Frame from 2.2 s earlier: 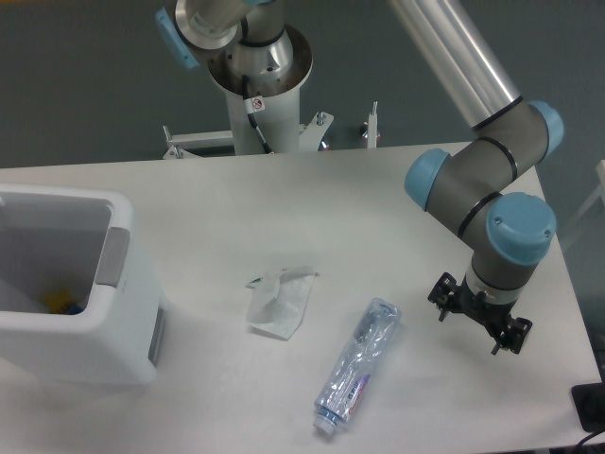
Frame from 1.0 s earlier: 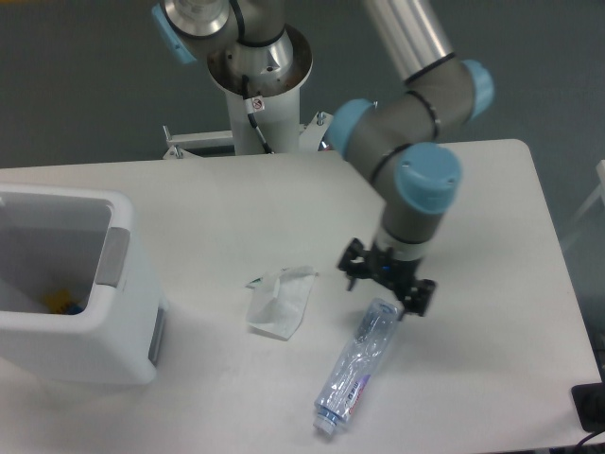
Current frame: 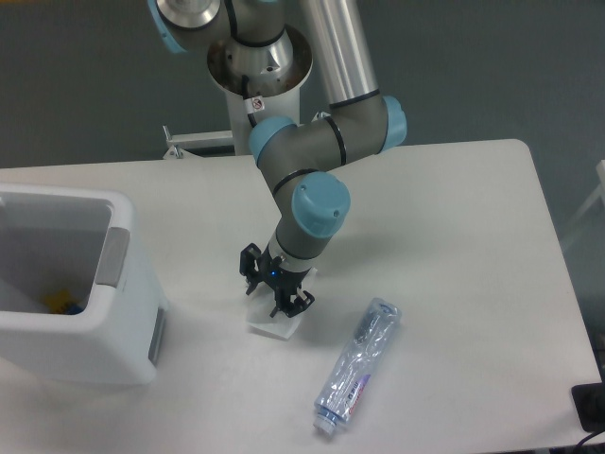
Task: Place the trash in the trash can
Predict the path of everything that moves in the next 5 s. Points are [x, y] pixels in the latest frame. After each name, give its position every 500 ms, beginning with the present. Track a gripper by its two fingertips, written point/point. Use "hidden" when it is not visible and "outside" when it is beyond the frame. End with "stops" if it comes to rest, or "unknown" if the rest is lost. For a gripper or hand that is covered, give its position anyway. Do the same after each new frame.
crumpled white wrapper: [280, 302] [297, 315] [292, 309] [235, 293] [137, 272] [62, 263] [75, 293] stops
gripper: [276, 315]/[250, 291] [268, 305]/[266, 303] [273, 299]/[271, 297] [209, 291]/[205, 288] [93, 258]/[88, 254] [17, 255]/outside [27, 269]/outside [243, 340]/[176, 306] [344, 406]/[279, 387] [363, 407]/[308, 384] [366, 409]/[315, 384]

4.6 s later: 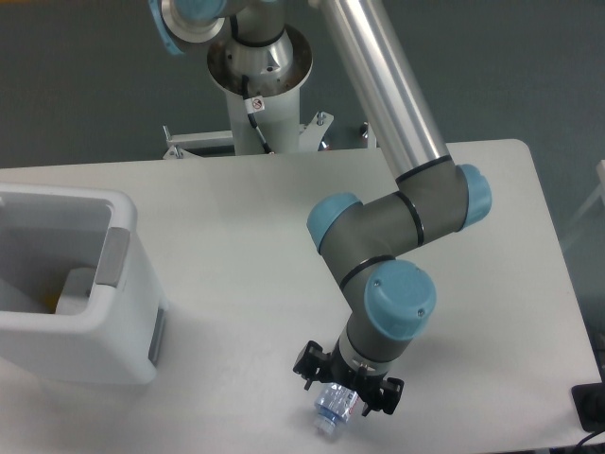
clear plastic bottle: [358, 365] [358, 365] [356, 365] [348, 363] [339, 361] [279, 340] [205, 304] [91, 264] [36, 257] [13, 266] [32, 271]
gripper: [362, 409]/[310, 385] [366, 409]/[316, 384] [356, 408]/[314, 387] [342, 403]/[324, 393] [340, 399]/[322, 390] [256, 397]/[234, 385] [183, 363]/[160, 343] [78, 292]/[57, 264] outside outside [158, 354]/[104, 290]

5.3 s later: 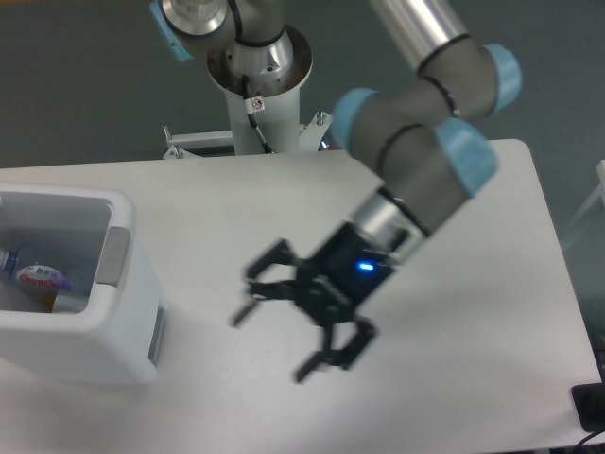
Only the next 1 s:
gripper: [307, 375]/[251, 326] [426, 384]/[370, 358] [474, 369]/[417, 346]

